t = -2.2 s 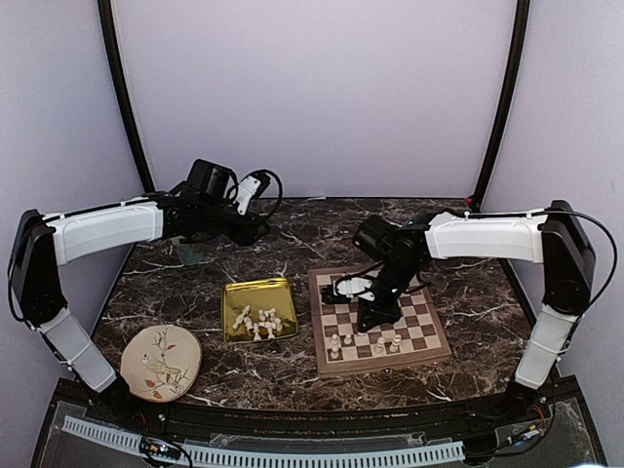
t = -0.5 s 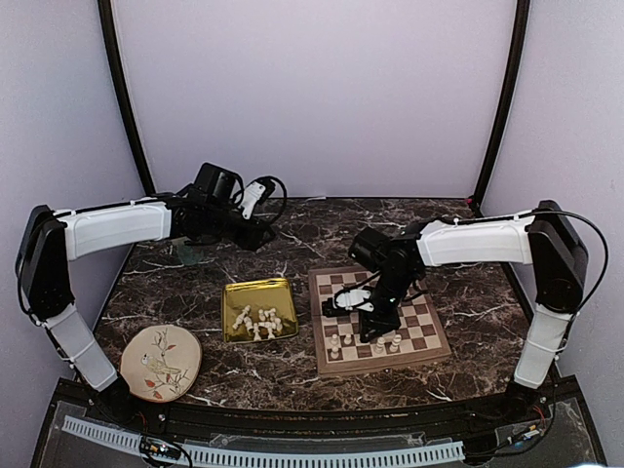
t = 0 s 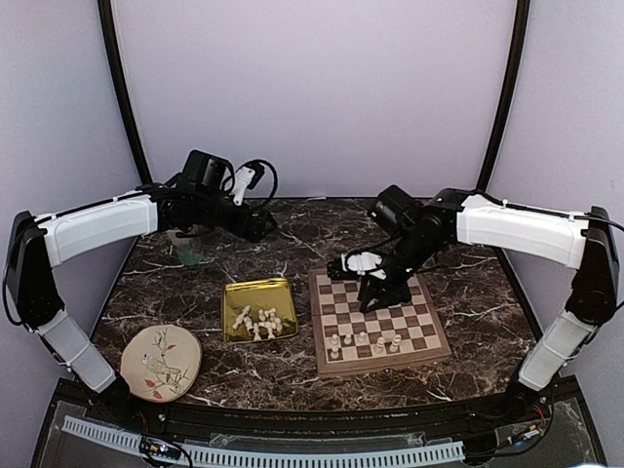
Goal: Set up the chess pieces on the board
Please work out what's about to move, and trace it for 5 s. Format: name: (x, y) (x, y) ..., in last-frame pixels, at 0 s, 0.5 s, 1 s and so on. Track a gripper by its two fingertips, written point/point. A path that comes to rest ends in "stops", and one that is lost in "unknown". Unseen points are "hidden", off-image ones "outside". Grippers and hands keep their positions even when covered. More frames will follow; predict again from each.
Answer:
white chess pawn: (262, 315) (262, 315) (262, 315) (262, 315) (262, 315) hidden (307, 282) (313, 283) (313, 288) (307, 295) hidden
robot's left gripper: (246, 212)/(276, 226) (239, 250)/(258, 259) (257, 297)/(268, 304) (258, 307)/(266, 313) (259, 310)/(263, 313) (262, 300)/(264, 302) (288, 282)/(290, 285) (307, 287)/(308, 290) (311, 286)/(313, 289) (305, 290)/(306, 293) (342, 298)/(344, 301)
robot's right gripper: (363, 310)/(361, 300) (382, 246)/(392, 207) (402, 254)/(424, 220) (415, 279)/(433, 255) (413, 279)/(430, 255) (412, 280)/(426, 257) (380, 250)/(385, 245) (331, 270)/(333, 270) (322, 283)/(323, 283) (327, 281)/(329, 281) (406, 257)/(411, 252)

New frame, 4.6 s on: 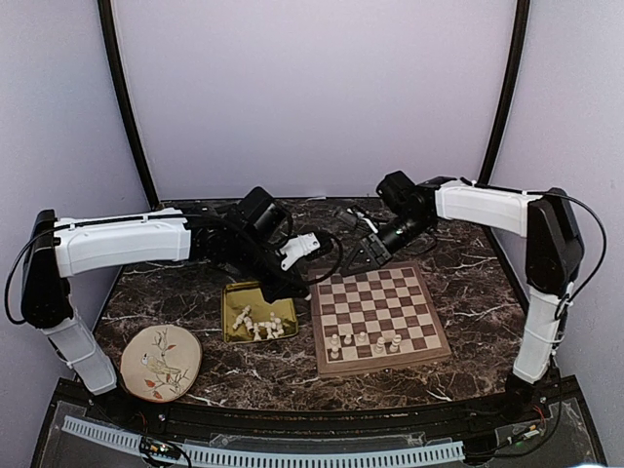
white chess pawn: (307, 296) hidden hidden hidden hidden hidden hidden (376, 336) stops
robot's left gripper: (305, 291)/(307, 295) (357, 303)/(358, 306) (381, 323)/(382, 327) (376, 332)/(377, 337) (376, 332)/(378, 339) (377, 333)/(379, 339) (378, 331)/(379, 339) (364, 303)/(373, 332) (261, 252)/(290, 282) (229, 287)/(253, 300) (225, 305)/(243, 314)
robot's right gripper: (343, 274)/(345, 273) (421, 256)/(428, 251) (433, 253)/(442, 249) (433, 253)/(441, 249) (433, 253)/(441, 249) (432, 254)/(440, 249) (432, 254)/(440, 250) (432, 255)/(440, 250) (432, 258)/(440, 253) (432, 263)/(440, 257) (432, 264)/(440, 257)

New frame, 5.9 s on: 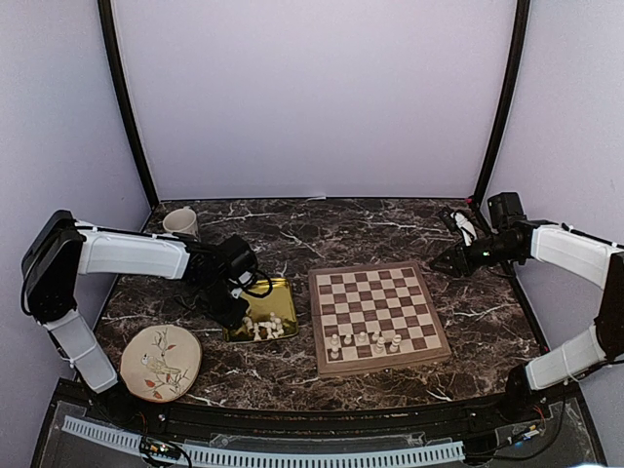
white chess bishop: hidden hidden hidden hidden hidden (313, 288) (327, 281) (358, 267) (371, 277) (358, 324) (360, 338)
robot's left gripper: (228, 320)/(239, 326) (232, 323)/(239, 327) (233, 320)/(237, 322) (274, 291)/(277, 293) (307, 297)/(310, 299) (309, 295)/(311, 297) (309, 296)/(312, 298) (307, 300)/(310, 302) (297, 299)/(300, 301) (288, 292)/(291, 294) (287, 293)/(290, 295)
robot's right gripper: (431, 265)/(439, 259) (431, 265)/(439, 259) (423, 244)/(430, 240) (369, 243)/(374, 239) (328, 261)/(331, 261) (319, 275)/(321, 275) (320, 277)/(320, 278) (364, 243)/(365, 243) (375, 272)/(376, 269) (358, 321)/(358, 317) (360, 345)/(359, 341)

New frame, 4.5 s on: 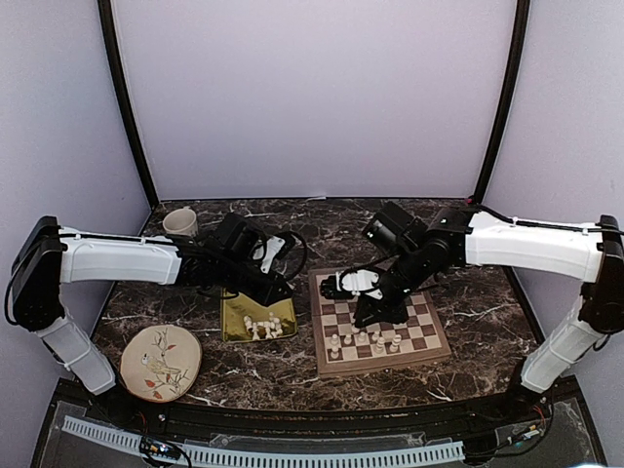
white chess bishop: (357, 328) (361, 338) (364, 347) stops
white chess pawn: (290, 286) (290, 287) (290, 288) (290, 288) (292, 290) (315, 300) hidden hidden hidden hidden (349, 296)
robot's left gripper: (288, 293)/(291, 294) (287, 293)/(290, 295) (287, 294)/(290, 296) (286, 295)/(289, 297) (288, 298)/(291, 300) (315, 306)/(317, 307) (328, 314)/(330, 313) (330, 319)/(331, 318) (330, 320)/(331, 318) (329, 321)/(333, 316) (322, 297)/(330, 294)
robot's right gripper: (357, 324)/(357, 320) (360, 346)/(359, 342) (364, 350)/(363, 346) (363, 350)/(362, 343) (365, 351)/(362, 338) (352, 297)/(349, 277) (347, 306)/(342, 284) (345, 321)/(338, 299) (336, 327)/(330, 309) (335, 322)/(333, 315) (352, 304)/(351, 298)

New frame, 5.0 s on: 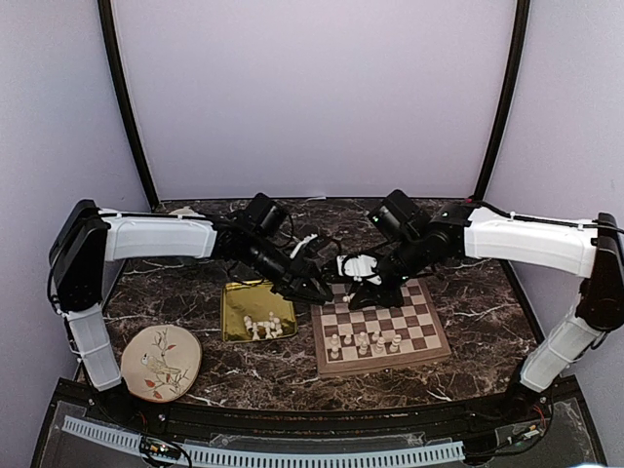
white chess pawn: (348, 297) (363, 273) (362, 270) hidden hidden (376, 285) hidden (363, 312) stops
robot's left gripper: (323, 302)/(331, 298) (347, 256)/(352, 270) (353, 263)/(360, 277) (366, 268)/(369, 274) (369, 271)/(371, 275) (371, 290)/(373, 293) (366, 302)/(368, 305) (364, 297)/(371, 307) (285, 217)/(305, 230) (251, 218)/(270, 225) (253, 208)/(271, 214)
robot's right gripper: (351, 307)/(350, 300) (363, 287)/(362, 282) (361, 285)/(360, 281) (362, 286)/(361, 282) (375, 291)/(373, 278) (427, 280)/(431, 268) (429, 276)/(435, 265) (428, 276)/(434, 264) (387, 285)/(389, 272) (355, 311)/(356, 299) (361, 310)/(363, 302)

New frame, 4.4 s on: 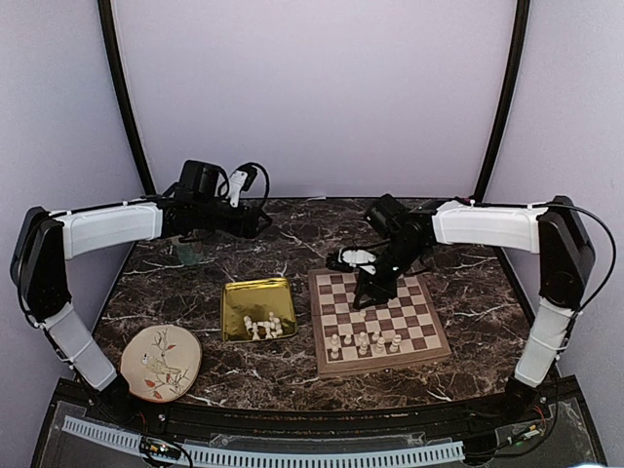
white chess pawn: (363, 313) (363, 313) (363, 313) (371, 308) (385, 316) (391, 329) (391, 334) stops
robot's left gripper: (250, 215)/(271, 222) (252, 207)/(271, 214) (254, 208)/(272, 214) (256, 209)/(272, 215) (257, 211)/(273, 216) (258, 213)/(274, 219) (258, 213)/(274, 219) (259, 214)/(274, 220) (264, 227)/(277, 232) (257, 285)/(271, 293) (234, 314)/(250, 318)
robot's right gripper: (356, 307)/(358, 294) (360, 312)/(362, 300) (362, 312)/(363, 306) (365, 311)/(366, 307) (393, 318)/(393, 314) (389, 333)/(389, 330) (388, 336)/(388, 331) (386, 337)/(386, 327) (396, 302)/(397, 292) (419, 294)/(424, 285) (418, 292)/(422, 282)

